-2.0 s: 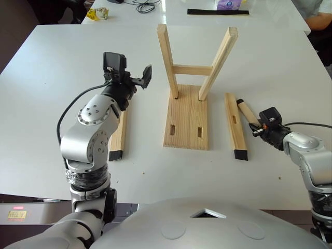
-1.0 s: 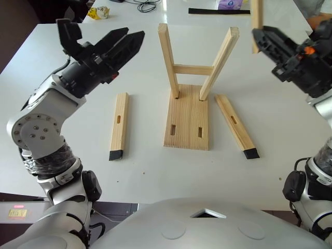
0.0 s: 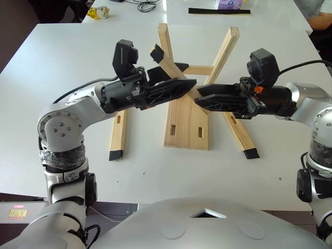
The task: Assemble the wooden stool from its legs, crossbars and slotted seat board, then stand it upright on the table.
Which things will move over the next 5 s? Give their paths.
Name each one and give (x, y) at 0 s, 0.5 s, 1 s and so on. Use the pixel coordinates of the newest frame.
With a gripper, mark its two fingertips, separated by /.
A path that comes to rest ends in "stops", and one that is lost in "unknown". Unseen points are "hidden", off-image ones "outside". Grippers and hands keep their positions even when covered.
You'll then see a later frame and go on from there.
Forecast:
short wooden crossbar: (181, 79) (181, 80) (181, 84) (180, 90) (178, 95) (166, 91) (125, 85) (114, 99) (107, 110) stops
left gripper: (189, 65)/(197, 81) (191, 70)/(199, 91) (197, 72)/(201, 84) (197, 79)/(199, 90) (195, 84)/(197, 94) (182, 82)/(184, 91) (138, 78)/(141, 88) (126, 94)/(128, 104) (119, 105)/(121, 115) stops
right gripper: (194, 101)/(197, 89) (193, 100)/(197, 89) (191, 105)/(194, 93) (192, 110)/(194, 98) (193, 114)/(194, 101) (196, 117)/(196, 99) (204, 121)/(210, 102) (204, 122)/(213, 105) (203, 123)/(213, 107) stops

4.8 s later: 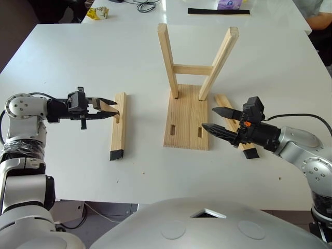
short wooden crossbar: (106, 107) (106, 110) (106, 115) (108, 119) (111, 120) (113, 121) (108, 119) stops
slotted wooden leg with black tip: (118, 126) (118, 126) (118, 131) (119, 134) stops
left gripper: (118, 103)/(119, 113) (118, 105)/(119, 115) (118, 111)/(118, 121) (120, 116)/(120, 126) (123, 118)/(125, 131) (125, 118)/(129, 134) (123, 109)/(128, 129) (115, 92)/(121, 116) (119, 73)/(126, 98) (123, 69)/(130, 94) (120, 65)/(128, 90)

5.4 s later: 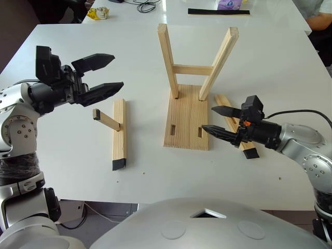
short wooden crossbar: (107, 120) (108, 119) (109, 116) (108, 117) (109, 117) (109, 117) (108, 114) (108, 112) (108, 109) (101, 83) (90, 45)
slotted wooden leg with black tip: (120, 134) (120, 134) (120, 130) (120, 130) (120, 130) (120, 130) (120, 128) (120, 126) (120, 123) (121, 95) (128, 36)
left gripper: (115, 57)/(124, 84) (124, 78)/(134, 102) (127, 71)/(136, 91) (78, 34)/(88, 52) (84, 146)/(87, 164) (110, 144)/(126, 156) (109, 141)/(126, 150) (108, 139)/(127, 144) (108, 134)/(126, 137) (109, 106)/(124, 108) (117, 52)/(134, 55)
right gripper: (201, 126)/(211, 108) (202, 127)/(211, 109) (200, 127)/(210, 109) (203, 129)/(216, 112) (217, 122)/(234, 108) (215, 122)/(233, 106) (213, 122)/(231, 105) (211, 122)/(229, 105) (210, 122)/(227, 104) (214, 115)/(231, 98) (227, 92)/(241, 75)

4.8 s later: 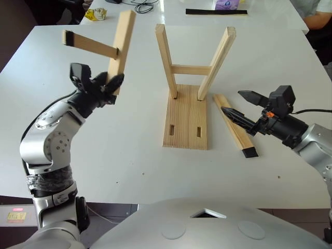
short wooden crossbar: (90, 45) hidden (138, 14) (162, 34) (167, 46) (167, 48) (168, 50) (178, 44) (192, 55) (192, 109) (191, 113)
slotted wooden leg with black tip: (119, 55) (140, 8) (193, 39) (228, 50) (232, 54) (234, 55) (235, 53) (243, 45) (248, 58) (230, 109) (228, 112)
left gripper: (108, 72)/(124, 74) (130, 23)/(148, 26) (169, 62)/(183, 75) (186, 81)/(197, 99) (190, 88)/(200, 105) (191, 88)/(201, 105) (191, 87)/(199, 107) (185, 87)/(194, 110) (175, 90)/(184, 115) (162, 99)/(170, 125) (158, 89)/(167, 115)
right gripper: (221, 107)/(238, 92) (236, 68)/(246, 49) (236, 73)/(232, 54) (218, 80)/(214, 58) (215, 81)/(208, 57) (212, 80)/(210, 60) (210, 79)/(211, 62) (215, 73)/(217, 56) (222, 81)/(226, 66) (216, 124)/(220, 110) (214, 126)/(219, 113)

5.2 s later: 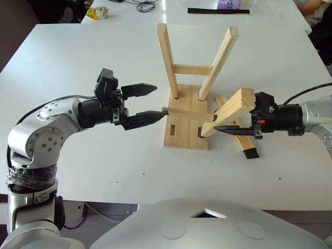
short wooden crossbar: (189, 115) (187, 115) (184, 115) (180, 112) (174, 114) (174, 116) stops
slotted wooden leg with black tip: (227, 113) (225, 114) (219, 113) (215, 110) (209, 112) (209, 115) (209, 117) stops
wooden seat board with attached leg frame: (190, 91) (190, 91) (188, 90) (184, 88) (180, 88) (181, 89) stops
left gripper: (157, 88)/(167, 113) (159, 83)/(168, 109) (161, 82)/(170, 108) (163, 82)/(171, 107) (159, 78)/(168, 102) (138, 55)/(152, 78) (118, 33)/(136, 53) (103, 28)/(128, 45) (90, 27)/(121, 41) (86, 25)/(119, 37) (87, 21)/(121, 34)
right gripper: (213, 128)/(218, 114) (211, 128)/(216, 115) (207, 126)/(212, 113) (203, 123)/(209, 109) (200, 126)/(207, 112) (215, 132)/(224, 116) (230, 138)/(240, 120) (232, 139)/(244, 123) (230, 139)/(245, 125) (230, 138)/(244, 128) (230, 138)/(243, 129)

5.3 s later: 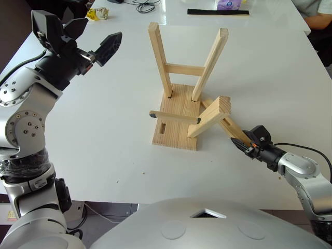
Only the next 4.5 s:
slotted wooden leg with black tip: (231, 128) (253, 110) (259, 8) (209, 25) (182, 34) (167, 37) (161, 37) (160, 42) (140, 31) (120, 21)
left gripper: (88, 19)/(121, 32) (81, 12)/(116, 25) (122, 16)/(143, 32) (158, 13)/(169, 31) (176, 7)/(181, 32) (184, 14)/(188, 39) (184, 24)/(186, 37) (185, 28)/(186, 42) (153, 15)/(158, 24) (121, 3)/(130, 6)
right gripper: (230, 138)/(242, 130) (250, 120)/(264, 115) (251, 22)/(270, 9) (209, 47)/(224, 27) (196, 65)/(207, 43) (191, 75)/(201, 51) (193, 80)/(201, 56) (192, 84)/(201, 60) (211, 82)/(218, 58) (230, 80)/(236, 56)

